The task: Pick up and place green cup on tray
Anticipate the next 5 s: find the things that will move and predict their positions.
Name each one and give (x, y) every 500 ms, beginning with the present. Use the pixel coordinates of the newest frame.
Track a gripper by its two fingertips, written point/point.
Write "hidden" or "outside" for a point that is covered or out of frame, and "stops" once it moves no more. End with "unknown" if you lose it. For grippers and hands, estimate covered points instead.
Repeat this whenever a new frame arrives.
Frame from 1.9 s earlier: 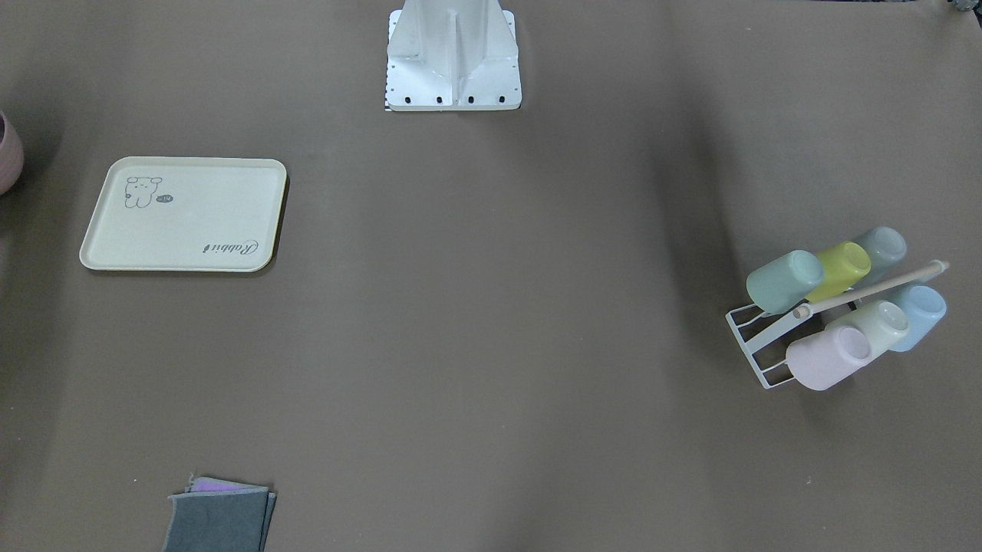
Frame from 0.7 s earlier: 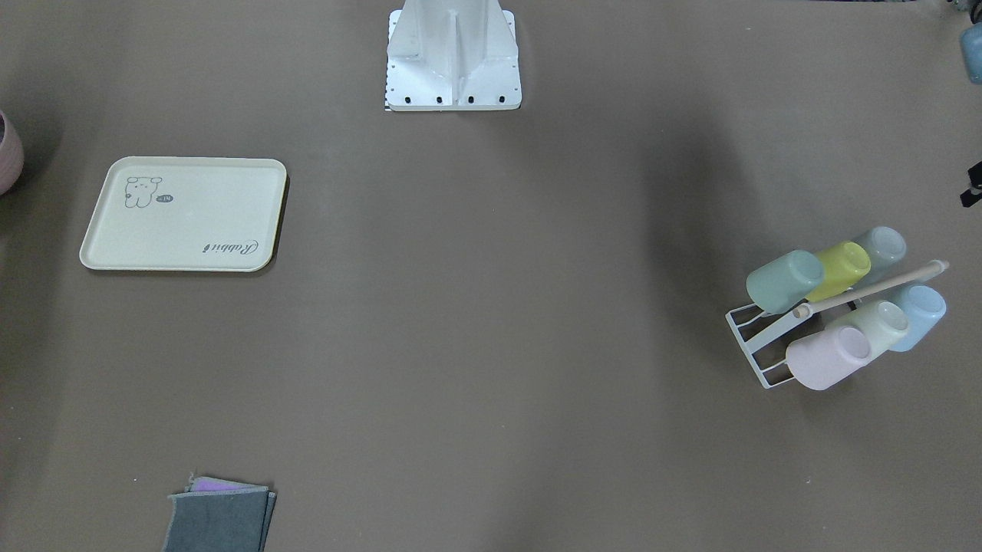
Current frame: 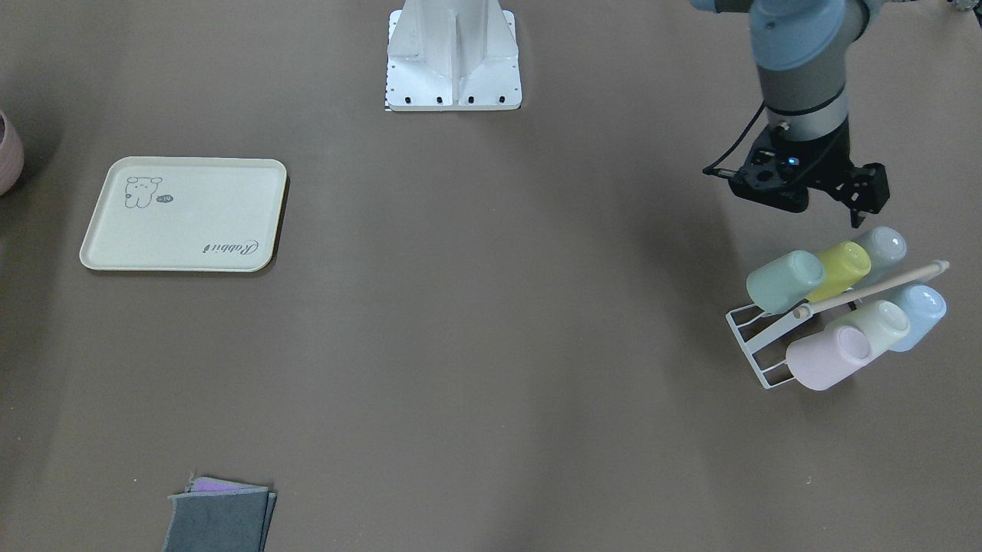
robot's left gripper: (853, 224)/(789, 205) (752, 233)/(734, 202) (704, 233)/(714, 199) (705, 232)/(725, 199) (728, 249)/(752, 215) (733, 274)/(760, 242) (757, 290)/(777, 255) (766, 300)/(784, 262) (764, 302)/(781, 263) (754, 292)/(768, 253) (768, 296)/(784, 257)
robot's right gripper: outside outside outside (38, 214)/outside (97, 198)/(49, 202) (125, 192)/(78, 196) (135, 187)/(96, 189) (113, 171)/(110, 171) (107, 172)/(104, 172) (113, 176)/(86, 175) (116, 184)/(90, 184)

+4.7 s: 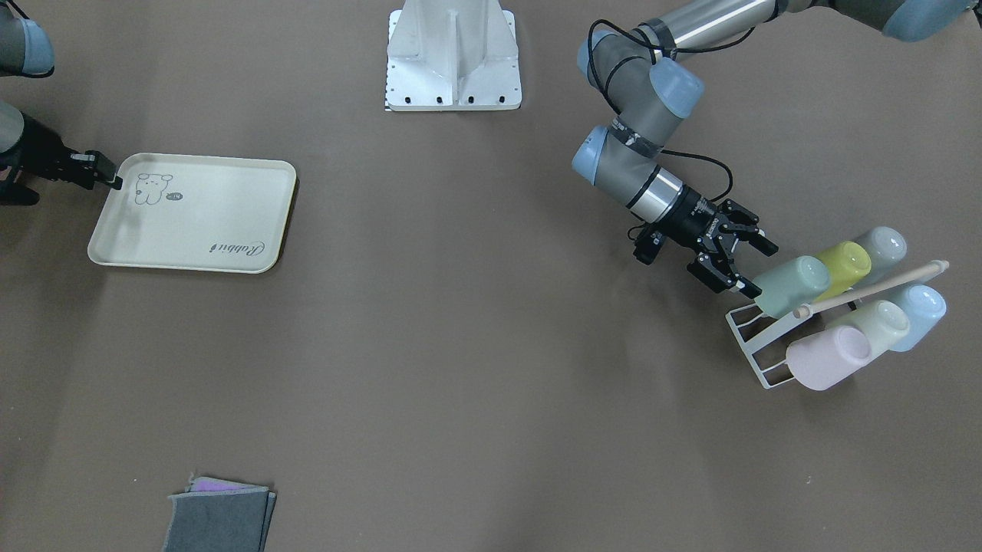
green cup: (792, 285) (792, 285) (793, 285) (793, 286) (793, 287) (793, 288) (793, 288) (794, 288) (795, 286) (802, 266) (769, 219)
cream rabbit tray: (193, 213) (192, 213) (191, 213) (185, 218) (195, 240) (221, 274) (266, 304) (350, 305) (404, 286) (431, 276) (442, 270)
robot's left gripper: (758, 294)/(773, 254) (774, 297)/(791, 259) (777, 307)/(796, 270) (777, 308)/(798, 271) (791, 305)/(810, 268) (792, 303)/(813, 266) (795, 303)/(816, 266) (797, 301)/(818, 266) (801, 299)/(818, 271) (809, 277)/(827, 248) (822, 226)/(834, 197)
robot's right gripper: (114, 180)/(86, 179) (112, 186)/(98, 185) (111, 188)/(102, 188) (106, 188)/(104, 188) (80, 194)/(78, 194) (90, 228)/(88, 228) (161, 290)/(158, 290) (259, 289)/(257, 289) (319, 260)/(316, 260) (341, 253)/(338, 253) (351, 253)/(348, 254)

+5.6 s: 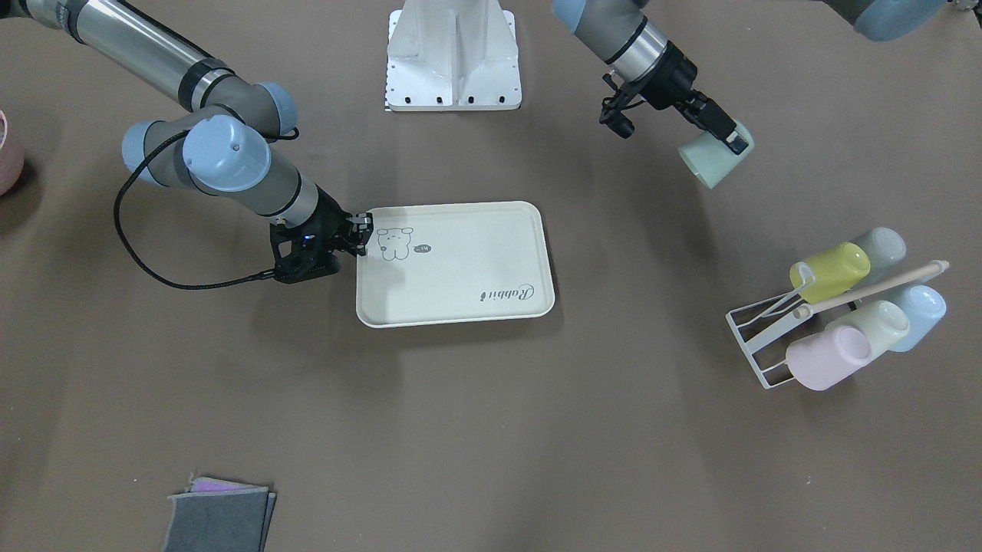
green cup: (715, 155) (615, 177) (525, 194) (464, 199) (459, 220) (463, 243) stops
robot's left gripper: (742, 151)/(726, 141) (640, 174)/(611, 170) (546, 201)/(512, 193) (485, 211)/(450, 198) (464, 244)/(428, 231) (485, 260)/(448, 254) (486, 265)/(449, 261) (482, 269)/(445, 264) (480, 268)/(444, 264) (478, 266)/(442, 261) (482, 262)/(438, 256)
robot's right gripper: (360, 253)/(357, 253) (368, 257)/(365, 258) (366, 264)/(334, 271) (278, 288)/(223, 293) (161, 256)/(99, 261) (43, 211)/outside outside outside outside stops

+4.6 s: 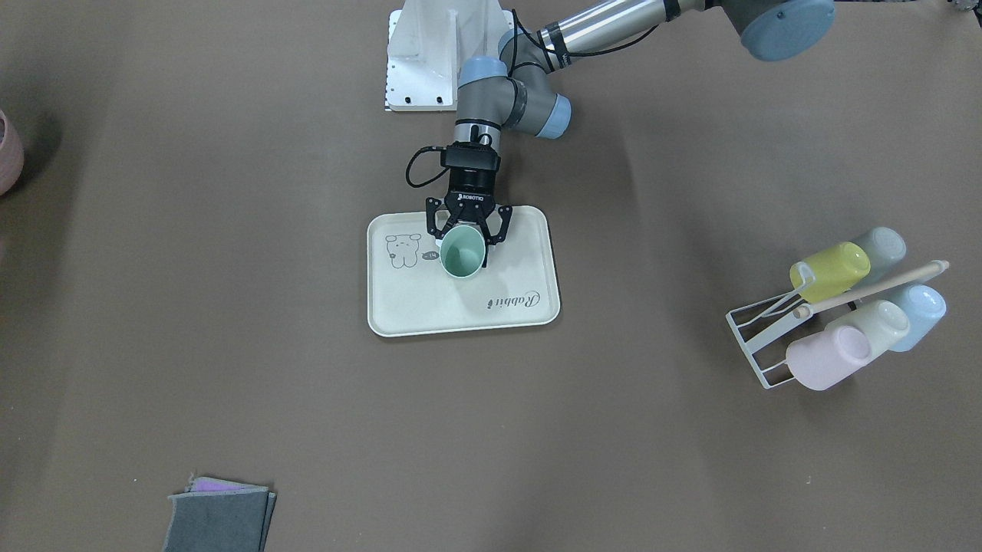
robot's left gripper: (478, 265)/(442, 261) (484, 258)/(434, 252) (490, 237)/(434, 227) (484, 194)/(425, 173) (519, 186)/(458, 162) (675, 243)/(610, 215) (905, 250)/(831, 223) outside outside outside outside

